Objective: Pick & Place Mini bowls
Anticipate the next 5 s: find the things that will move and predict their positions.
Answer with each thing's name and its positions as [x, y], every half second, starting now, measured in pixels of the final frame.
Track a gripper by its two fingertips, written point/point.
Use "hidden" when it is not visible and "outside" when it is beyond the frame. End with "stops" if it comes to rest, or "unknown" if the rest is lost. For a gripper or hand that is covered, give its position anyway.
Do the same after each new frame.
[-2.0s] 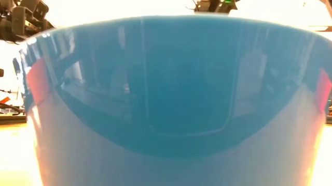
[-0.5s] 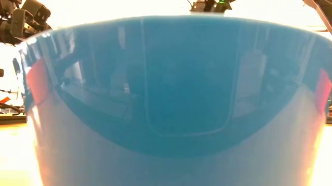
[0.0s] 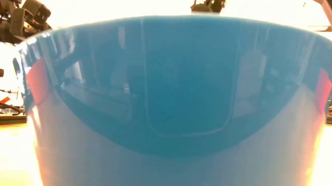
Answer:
left gripper: [58, 38]/[54, 40] [69, 33]/[63, 35] [71, 34]/[61, 38] [60, 40]/[23, 46] [47, 46]/[22, 32] [35, 52]/[32, 12] [32, 56]/[33, 20] [13, 50]/[12, 9] [6, 64]/[0, 23] outside outside
right gripper: [196, 26]/[205, 26] [196, 13]/[217, 9] [199, 4]/[225, 5] [205, 3]/[232, 8] [212, 2]/[232, 8] [218, 0]/[230, 8] stops

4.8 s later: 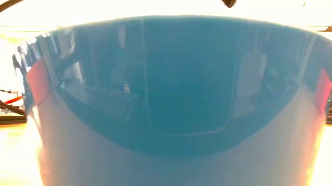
yellow mini bowl: hidden hidden [35, 38] [92, 4] hidden hidden hidden hidden hidden hidden hidden
left gripper: outside outside [45, 42]/[49, 2] [89, 17]/[118, 0] [122, 26]/[138, 15] [144, 49]/[157, 39] [148, 63]/[161, 54] [148, 73]/[161, 65] [148, 73]/[162, 65] [150, 65]/[166, 57] [149, 67]/[165, 59]

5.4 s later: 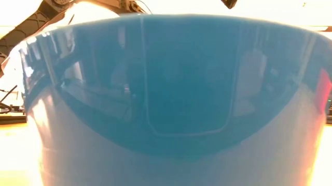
right gripper: [218, 0]/[230, 9] [218, 0]/[230, 9] [234, 0]/[244, 11] [255, 1]/[261, 15] [275, 1]/[279, 18] [287, 15]/[322, 35] [315, 47]/[331, 54] [329, 59]/[331, 65] outside outside outside

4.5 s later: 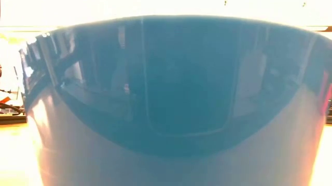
right gripper: outside outside [245, 12]/[272, 32] [229, 9]/[254, 32] [203, 3]/[223, 31] [193, 27]/[207, 45] [187, 50]/[199, 61] [184, 63]/[194, 70] [183, 64]/[193, 72] [182, 65]/[194, 72] [179, 63]/[197, 70]

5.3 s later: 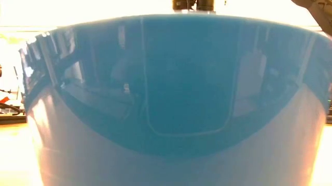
left gripper: outside outside outside [125, 0]/[131, 1] [125, 5]/[131, 8] [125, 9]/[131, 17] [116, 34]/[129, 34] [114, 52]/[137, 52] [115, 68]/[140, 68] [118, 72]/[140, 71] [122, 75]/[137, 72]
right gripper: [179, 59]/[197, 67] [190, 27]/[202, 40] [199, 1]/[205, 15] outside outside outside outside outside outside outside outside

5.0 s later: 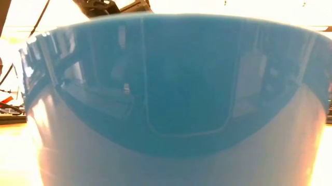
left gripper: [122, 75]/[137, 72] [125, 73]/[136, 70] [132, 58]/[142, 55] [137, 40]/[147, 35] [142, 46]/[153, 41] [146, 57]/[156, 52] [148, 66]/[158, 61] [148, 69]/[159, 64] [148, 62]/[164, 57] [147, 63]/[165, 58] [146, 64]/[166, 59]

